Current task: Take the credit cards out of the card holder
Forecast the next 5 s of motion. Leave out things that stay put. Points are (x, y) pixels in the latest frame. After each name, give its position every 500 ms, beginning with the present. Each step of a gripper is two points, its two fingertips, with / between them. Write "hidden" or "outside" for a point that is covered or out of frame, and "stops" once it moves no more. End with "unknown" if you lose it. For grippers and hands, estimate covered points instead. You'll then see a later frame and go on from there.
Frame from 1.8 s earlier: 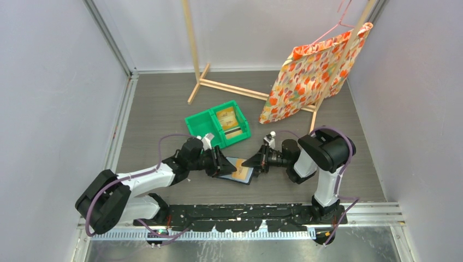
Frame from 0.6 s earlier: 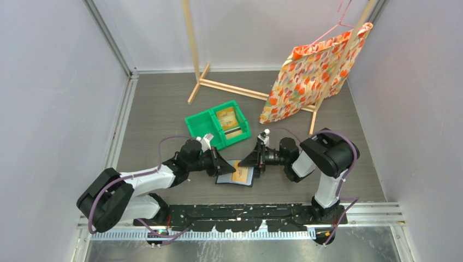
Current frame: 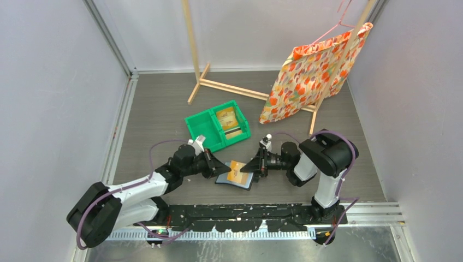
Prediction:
blue and black card holder: (234, 176) (235, 176) (237, 178) (241, 181) (247, 185) stops
plain orange credit card: (237, 172) (229, 170) (224, 162) (225, 140) (229, 127) (230, 123) (230, 118) (232, 114) (228, 111) stops
orange credit card with black stripe: hidden hidden (242, 177) (245, 179) (251, 184) (255, 189) stops
robot's left gripper: (230, 168)/(230, 168) (223, 166)/(223, 166) (217, 163)/(217, 163) (220, 138)/(220, 138) (230, 116)/(231, 116) (230, 120)/(230, 120) (232, 115)/(232, 116) (232, 111)/(232, 111) (225, 110)/(225, 110) (223, 109)/(223, 109) (224, 113)/(224, 113)
robot's right gripper: (240, 170)/(241, 172) (240, 170)/(240, 171) (241, 172)/(241, 173) (244, 176)/(244, 177) (248, 179)/(249, 179) (255, 186)/(256, 186) stops

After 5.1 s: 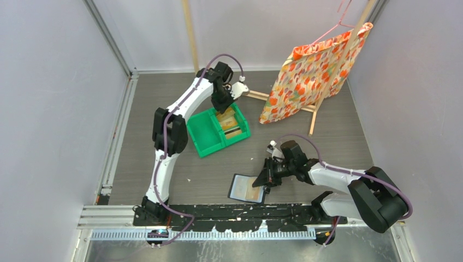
blue and black card holder: (247, 188) (246, 188) (246, 188) (246, 188) (246, 188) (246, 187) (246, 187) (247, 185) (245, 180) stops
orange credit card with black stripe: (252, 189) (252, 189) (252, 189) (252, 189) (252, 188) (252, 188) (252, 188) (251, 185) (248, 180) stops
robot's left gripper: (223, 113)/(224, 113) (222, 110)/(222, 110) (224, 116)/(224, 117) (222, 113)/(223, 113) (219, 106)/(220, 106) (216, 101)/(217, 103) (215, 97)/(216, 100) (217, 89)/(220, 91) (226, 147)/(228, 147) (225, 163)/(228, 163) (228, 173)/(232, 173)
robot's right gripper: (253, 185)/(254, 186) (253, 185)/(254, 185) (253, 185)/(253, 185) (253, 185)/(254, 185) (253, 184)/(253, 185) (253, 185)/(253, 185) (252, 185)/(253, 185) (253, 184)/(254, 185) (251, 179)/(251, 179) (246, 172)/(250, 174) (259, 167)/(270, 170)

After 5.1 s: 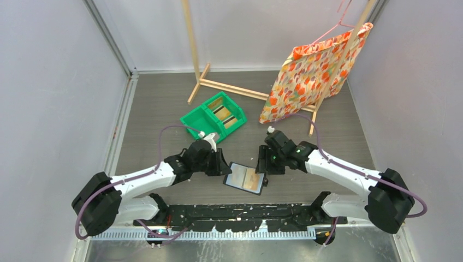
blue and black card holder: (245, 178) (245, 178) (245, 178) (245, 178) (249, 179) (252, 179) (252, 179) (252, 179) (252, 179) (254, 179) (258, 177)
orange credit card with black stripe: (252, 179) (252, 179) (252, 179) (252, 179) (257, 179) (261, 179) (261, 179) (261, 179) (261, 179) (262, 179) (268, 178)
robot's left gripper: (227, 171)/(231, 171) (219, 168)/(222, 168) (195, 168)/(200, 166) (189, 173)/(194, 171) (191, 174)/(196, 172) (194, 172)/(199, 170) (209, 168)/(213, 167) (215, 166)/(220, 165) (206, 166)/(210, 164) stops
robot's right gripper: (257, 172)/(268, 173) (244, 177)/(250, 177) (228, 176)/(240, 174) (230, 177)/(243, 174) (235, 177)/(241, 175) (245, 176)/(246, 176) (259, 176)/(259, 176) (252, 173)/(264, 171) (237, 182)/(250, 178) (239, 181)/(247, 178) (246, 179)/(246, 179)

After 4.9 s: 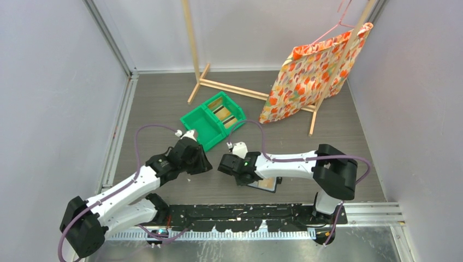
blue and black card holder: (258, 177) (265, 174) (270, 173) (270, 172) (271, 172) (271, 172) (271, 172) (265, 169) stops
orange credit card with black stripe: (267, 178) (273, 175) hidden (277, 170) (277, 170) (276, 171) (276, 171) (272, 168) stops
robot's left gripper: (206, 168)/(211, 166) (208, 168)/(213, 167) (215, 163)/(220, 162) (233, 164)/(237, 164) (258, 168)/(262, 168) (264, 169)/(267, 169) (260, 172)/(263, 171) (254, 171)/(258, 171) stops
robot's right gripper: (245, 179)/(245, 179) (257, 176)/(257, 176) (272, 175)/(273, 175) (285, 172)/(290, 174) (280, 170)/(287, 172) (282, 165)/(293, 171) (282, 165)/(295, 173) (273, 168)/(285, 178) (268, 166)/(278, 176) (272, 170)/(277, 175) (272, 171)/(273, 171)

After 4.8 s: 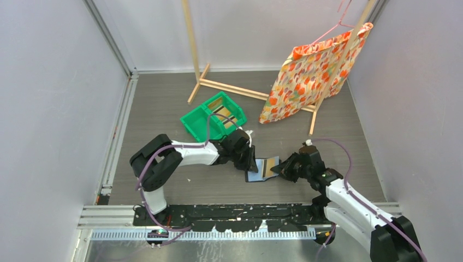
blue and black card holder: (263, 169) (260, 169) (255, 162) (253, 160) (253, 159) (254, 157) (252, 155) (251, 157) stops
orange credit card with black stripe: (270, 168) (266, 167) (261, 159) (260, 157) (258, 156) (259, 155) (259, 153) (258, 155) stops
robot's left gripper: (254, 171)/(257, 171) (254, 167)/(257, 166) (253, 159)/(255, 156) (252, 159)/(253, 156) (249, 160)/(251, 158) (253, 158)/(253, 156) (253, 155)/(254, 155) (249, 155)/(249, 155) (240, 151)/(240, 151) (245, 165)/(249, 163) (249, 162)/(252, 160)
robot's right gripper: (273, 171)/(273, 172) (270, 170)/(270, 171) (265, 162)/(265, 163) (263, 159)/(263, 160) stops

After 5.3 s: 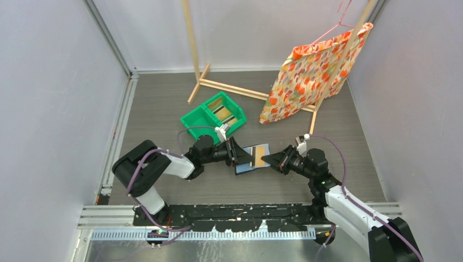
robot's left gripper: (253, 160)/(255, 158) (254, 158)/(254, 158) (251, 158)/(251, 158) (250, 158)/(250, 158) (245, 157)/(245, 157) (246, 151)/(246, 150) (244, 154)/(246, 151) (251, 155)/(254, 153) (254, 151)/(254, 151) stops

